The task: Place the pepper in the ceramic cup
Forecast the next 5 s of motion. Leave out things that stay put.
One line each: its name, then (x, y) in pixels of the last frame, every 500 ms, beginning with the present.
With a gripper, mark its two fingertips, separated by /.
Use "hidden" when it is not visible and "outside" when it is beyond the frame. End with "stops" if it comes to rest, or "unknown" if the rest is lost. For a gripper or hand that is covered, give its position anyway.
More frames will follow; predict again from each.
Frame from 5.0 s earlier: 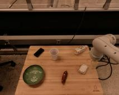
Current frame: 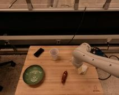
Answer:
robot's right gripper: (78, 74)/(69, 63) (77, 74)/(67, 64) (76, 75)/(66, 65) (75, 75)/(64, 67) (74, 76)/(63, 68) (73, 76)/(62, 69) (73, 76)/(61, 70) (72, 77)/(61, 71) (72, 78)/(60, 72) stops

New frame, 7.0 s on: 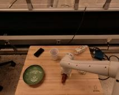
dark red pepper: (64, 77) (64, 77) (64, 75) (64, 72) (63, 68) (63, 64) (62, 61) (61, 58) (60, 56) (59, 55) (58, 54)
robot's right gripper: (69, 78)/(62, 75) (65, 76)/(64, 76) (65, 74)/(64, 73) (65, 70)/(64, 70) (65, 67)/(64, 66) (64, 63)/(64, 62) (64, 60)/(63, 59) (63, 57)/(62, 57) (62, 55)/(61, 55) (60, 54)/(59, 54) (59, 53)/(58, 53)

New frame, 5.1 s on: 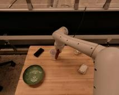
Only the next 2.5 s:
dark red pepper: (57, 54) (56, 53) (56, 52) (56, 51) stops
robot's right gripper: (59, 53)/(58, 52) (58, 52)/(57, 51) (58, 51)/(57, 50) (57, 50)/(56, 50) (57, 49)/(56, 49) (57, 49)/(56, 49)

